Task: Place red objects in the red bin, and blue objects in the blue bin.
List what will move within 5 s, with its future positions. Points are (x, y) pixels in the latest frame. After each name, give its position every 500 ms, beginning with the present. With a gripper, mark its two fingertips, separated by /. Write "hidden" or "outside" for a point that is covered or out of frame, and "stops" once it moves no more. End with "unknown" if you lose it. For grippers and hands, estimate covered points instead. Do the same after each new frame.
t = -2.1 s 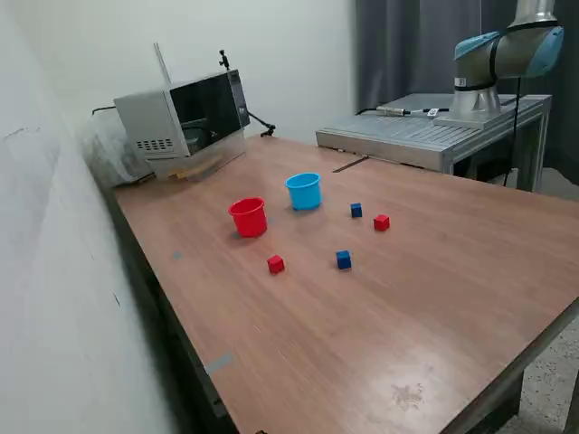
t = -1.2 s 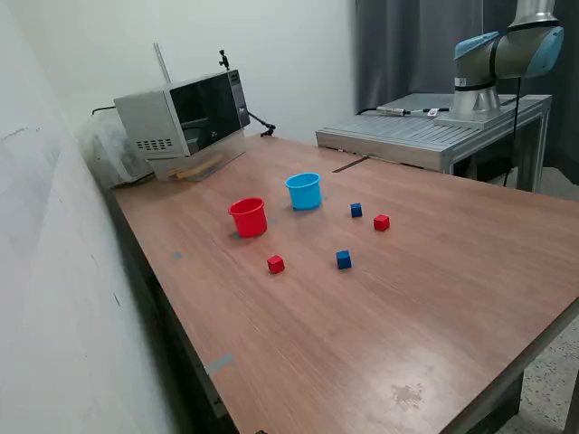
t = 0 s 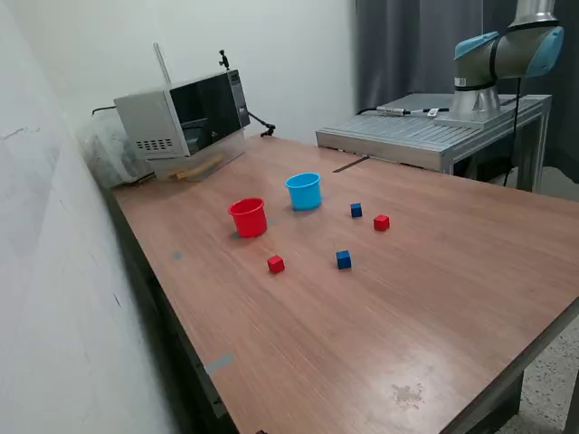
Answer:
gripper: outside outside outside outside outside (386, 113)/(431, 113) (343, 176)/(377, 179) (346, 192)/(379, 195) (347, 196)/(381, 197) (344, 202)/(379, 200) (339, 202)/(373, 200)

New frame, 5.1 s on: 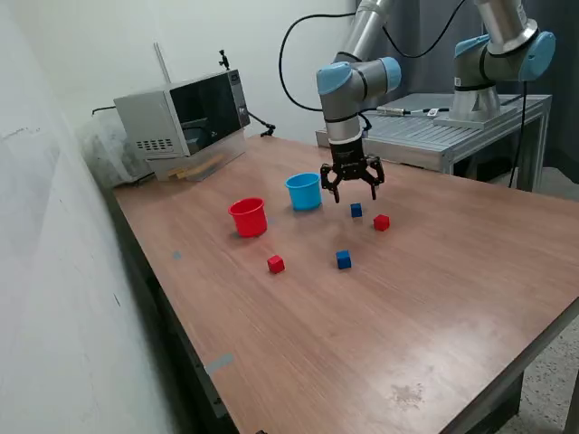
blue cube: (356, 210) (356, 210) (357, 210) (359, 210) (362, 210) (350, 177) (334, 153) (321, 153) hidden hidden hidden
gripper: (340, 203)/(374, 200) (342, 203)/(376, 200) (342, 205)/(376, 201) (343, 207)/(377, 203) (362, 210)/(362, 210) (353, 174)/(353, 174) (333, 149)/(333, 149) (314, 157)/(314, 157) (302, 162)/(302, 162) (294, 158)/(310, 159) (303, 120)/(331, 121)

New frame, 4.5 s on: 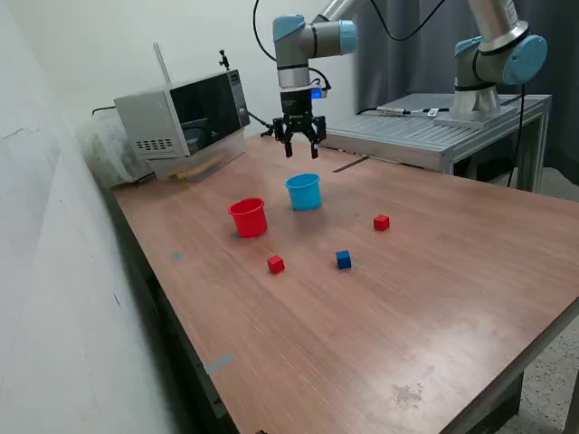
blue cube: (344, 259) (344, 259) (344, 259) (344, 259) (344, 259) (344, 259) (344, 259) (344, 259) (340, 229) (334, 191) (325, 156)
gripper: (294, 158)/(310, 159) (303, 120)/(331, 121) (358, 85)/(387, 84) (351, 102)/(375, 105) (339, 181)/(358, 197) (347, 227)/(365, 249) (342, 239)/(360, 263) (344, 257)/(344, 257) (340, 257)/(340, 257) (331, 218)/(331, 218) (322, 153)/(322, 153)

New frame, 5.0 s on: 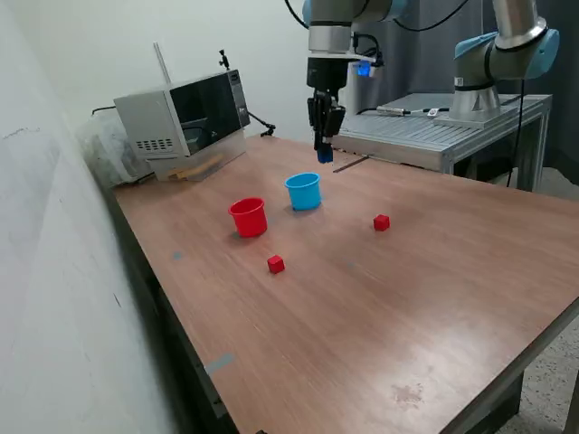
blue cube: (325, 156) (302, 152) (299, 157) (301, 163) (302, 167) hidden hidden hidden hidden hidden hidden
gripper: (322, 153)/(322, 153) (297, 150)/(297, 150) (297, 155)/(297, 155) (299, 163)/(299, 163) (299, 164)/(299, 164) (304, 149)/(313, 161) (336, 122)/(358, 128) (375, 104)/(409, 106) (378, 147)/(413, 151) (368, 187)/(401, 194) (367, 206)/(399, 214)

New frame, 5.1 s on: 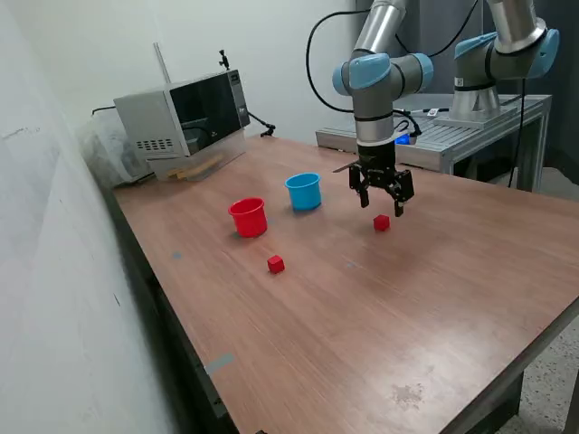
red cube: (382, 222) (381, 222) (380, 219) (375, 200) (355, 163) (297, 153) (254, 172) (238, 190) hidden hidden hidden
gripper: (368, 208)/(399, 216) (368, 212)/(399, 221) (382, 223)/(382, 223) (378, 213)/(378, 213) (365, 155)/(365, 155) (296, 146)/(296, 146) (240, 178)/(240, 178) (237, 191)/(237, 191) (239, 187)/(245, 193) (259, 166)/(276, 175) (288, 131)/(316, 136)

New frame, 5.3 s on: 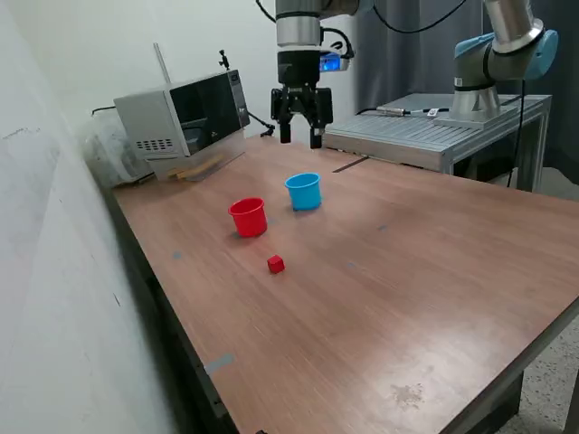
red cube: (276, 264) (276, 264) (276, 264) (276, 264) (276, 264) (276, 264) (275, 252) (272, 202) (254, 193) (241, 190) (237, 194)
gripper: (287, 146)/(315, 151) (273, 216)/(298, 228) (272, 245)/(296, 260) (269, 254)/(292, 269) (266, 255)/(289, 270) (278, 269)/(278, 269) (274, 263)/(274, 263) (274, 197)/(274, 197) (252, 177)/(252, 177) (239, 196)/(239, 196) (237, 198)/(237, 198)

